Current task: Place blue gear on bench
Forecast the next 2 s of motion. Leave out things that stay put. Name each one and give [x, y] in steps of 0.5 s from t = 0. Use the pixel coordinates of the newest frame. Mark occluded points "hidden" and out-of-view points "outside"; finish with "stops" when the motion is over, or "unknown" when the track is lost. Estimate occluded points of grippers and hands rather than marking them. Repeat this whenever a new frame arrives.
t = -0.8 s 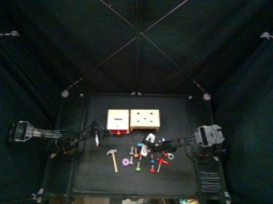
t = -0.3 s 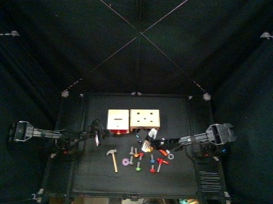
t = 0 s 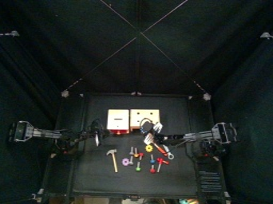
blue gear: [144, 130] [151, 123] stops
robot's right gripper: [146, 129] [152, 122] stops

